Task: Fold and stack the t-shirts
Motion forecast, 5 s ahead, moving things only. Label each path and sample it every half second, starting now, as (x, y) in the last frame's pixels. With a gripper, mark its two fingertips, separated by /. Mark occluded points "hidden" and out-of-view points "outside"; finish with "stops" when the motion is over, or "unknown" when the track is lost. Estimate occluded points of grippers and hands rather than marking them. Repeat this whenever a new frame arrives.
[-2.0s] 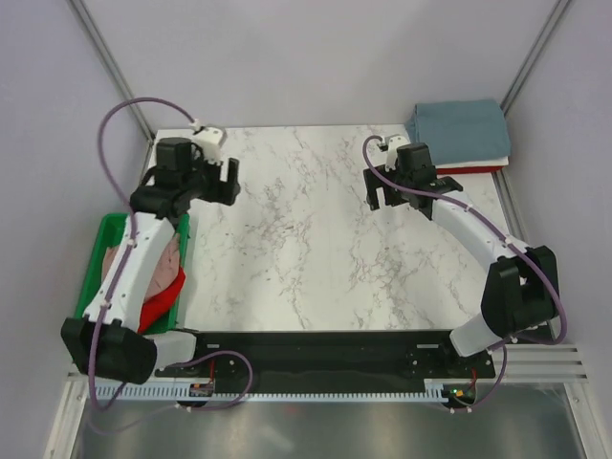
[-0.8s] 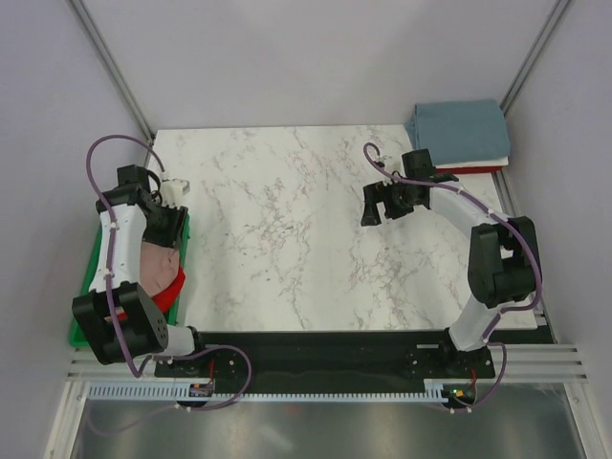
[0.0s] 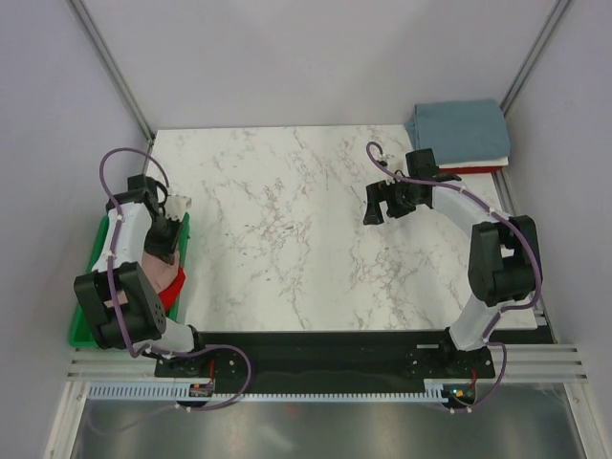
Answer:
pink printed t-shirt: (143, 270) (158, 225) (256, 183) (301, 231) (311, 235) stops
robot's left gripper: (171, 261)/(172, 262) (152, 184)/(152, 184) (238, 151)/(238, 151) (310, 189)/(310, 189) (261, 156)/(269, 159) (229, 209)/(238, 212) (217, 215)/(227, 217) (221, 212)/(230, 214) (222, 213)/(231, 216) stops
robot's right gripper: (365, 222)/(386, 214) (367, 191)/(389, 177) (368, 148)/(393, 138) (377, 167)/(401, 151) (333, 216)/(335, 190) (302, 240)/(295, 218) (303, 240)/(296, 224) (297, 221)/(297, 221) (302, 233)/(300, 224) (295, 237)/(294, 229) (294, 238)/(291, 227)

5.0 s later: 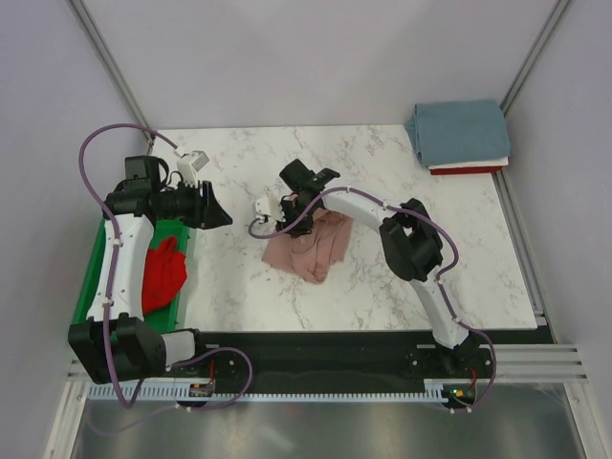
pink printed t-shirt: (311, 235) (309, 235) (309, 235) (309, 235) (309, 235) (307, 222) (308, 155) (322, 180) (332, 201) (337, 210) (337, 209)
robot's left gripper: (222, 217)/(231, 220) (222, 217)/(231, 220) (222, 216)/(231, 218) (221, 219)/(231, 221) (221, 221)/(230, 223) (219, 219)/(229, 221) (212, 212)/(223, 214) (233, 219)/(244, 225) (260, 237)/(270, 243) (287, 234)/(296, 241) (295, 236)/(295, 236)
robot's right gripper: (294, 238)/(291, 227) (289, 231)/(289, 231) (281, 171)/(282, 155) (294, 224)/(294, 209) (301, 227)/(301, 218) (298, 194)/(298, 194) (325, 46)/(325, 46) (343, 120)/(343, 120) (371, 144)/(371, 144) (380, 144)/(380, 144) (386, 147)/(386, 147)

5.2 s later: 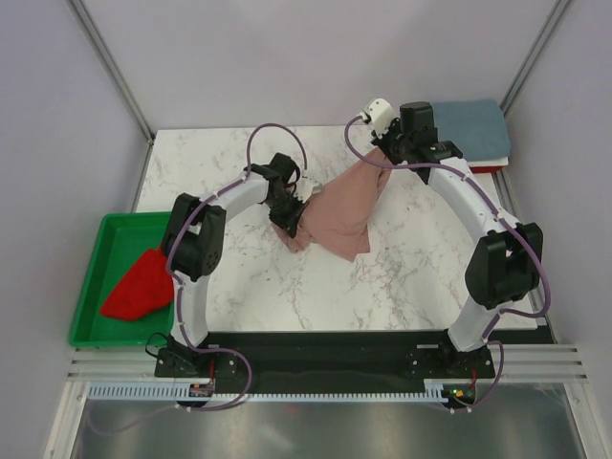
pink printed t-shirt: (337, 208) (333, 196) (335, 209) (347, 237) (371, 242) stops
robot's left gripper: (294, 235)/(294, 235) (265, 197)/(265, 197) (238, 185)/(238, 185) (295, 178)/(298, 183) (269, 178)/(279, 186) (266, 244)/(273, 249) (249, 238)/(257, 241) (250, 239)/(257, 241) (250, 237)/(257, 240) (250, 236)/(257, 239) (288, 234)/(294, 240)
robot's right gripper: (386, 147)/(386, 147) (405, 124)/(405, 124) (426, 154)/(426, 154) (442, 203)/(443, 203) (388, 188)/(396, 179) (330, 235)/(334, 224) (317, 242)/(319, 228) (314, 243)/(316, 228) (313, 244)/(315, 232) (315, 234)/(315, 234) (337, 180)/(337, 180)

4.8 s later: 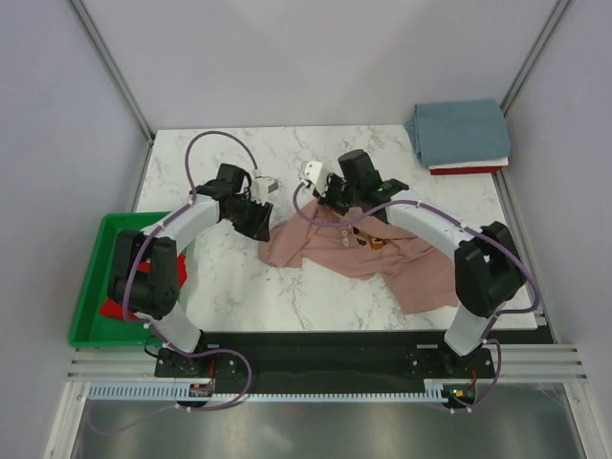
pink printed t-shirt: (371, 242) (371, 242) (371, 242) (371, 242) (371, 242) (372, 240) (374, 235) (366, 214) (344, 188) (341, 186) (336, 222)
robot's left gripper: (262, 235)/(270, 239) (301, 247)/(305, 251) (298, 261)/(303, 267) (298, 262)/(305, 269) (301, 262)/(302, 262) (302, 261)/(305, 265) (296, 258)/(296, 258) (235, 160)/(235, 160) (190, 120)/(190, 120) (139, 129)/(139, 129) (78, 133)/(78, 133)
robot's right gripper: (323, 202)/(323, 202) (344, 187)/(344, 187) (345, 183)/(345, 183) (345, 183)/(345, 183) (347, 186)/(347, 186) (351, 179)/(351, 179) (364, 161)/(364, 161) (416, 80)/(416, 80) (491, 49)/(491, 49) (562, 73)/(562, 73) outside

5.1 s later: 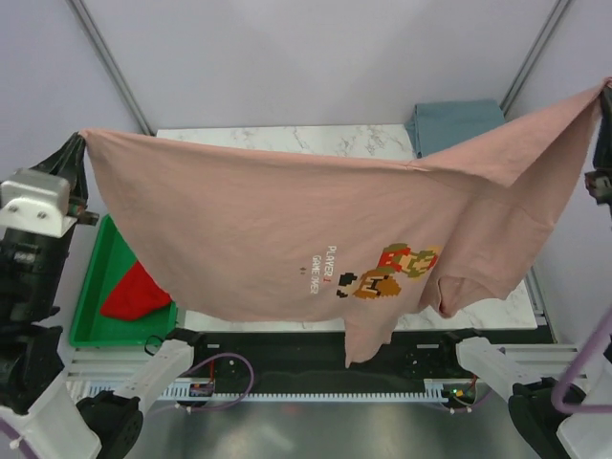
pink printed t-shirt: (335, 228) (328, 253) (319, 248) (315, 236) (313, 230) (313, 231) (312, 234) (312, 243) (313, 252) stops
robot's left gripper: (87, 127)/(87, 127) (213, 160)/(213, 160) (231, 179)/(231, 179) (219, 147)/(219, 147) (218, 140)/(218, 140) (216, 144)/(216, 144) (208, 155)/(208, 155) (205, 169)/(205, 169) (204, 189)/(204, 189) (196, 187)/(202, 189) (203, 176)/(216, 180)
robot's right gripper: (606, 76)/(606, 76) (426, 105)/(426, 105) (384, 140)/(384, 140) (376, 121)/(376, 121) (379, 127)/(379, 127) (392, 122)/(392, 122) (398, 155)/(398, 155) (405, 173)/(405, 173) (404, 202)/(404, 202) (402, 224)/(407, 218) (402, 209)/(408, 205)

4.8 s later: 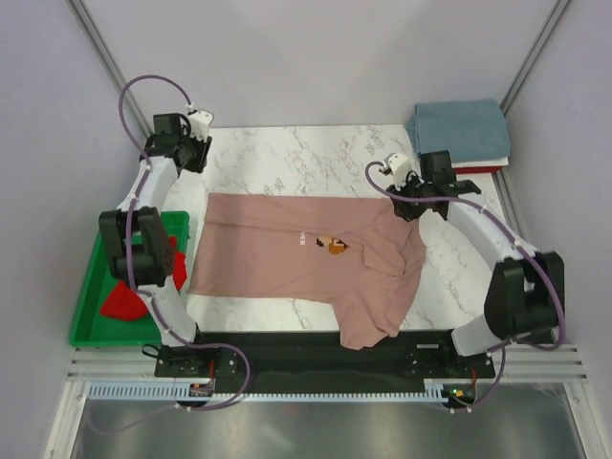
pink printed t-shirt: (313, 254) (313, 254) (313, 254) (313, 254) (313, 254) (314, 254) (318, 242) (322, 220) (330, 206) (339, 254) (329, 270)
robot's left gripper: (197, 160)/(206, 164) (203, 181)/(219, 186) (201, 179)/(218, 184) (202, 184)/(219, 188) (199, 191)/(215, 194) (209, 195)/(218, 197) (220, 187)/(220, 187) (182, 140)/(182, 140) (176, 173)/(176, 173) (164, 179)/(164, 179) (204, 218)/(204, 218)
robot's right gripper: (395, 213)/(400, 208) (411, 195)/(417, 191) (416, 202)/(424, 197) (417, 203)/(425, 198) (416, 202)/(424, 197) (417, 201)/(421, 198) (419, 184)/(419, 184) (446, 140)/(446, 140) (493, 152)/(493, 152) (515, 185)/(515, 185) (443, 203)/(443, 203)

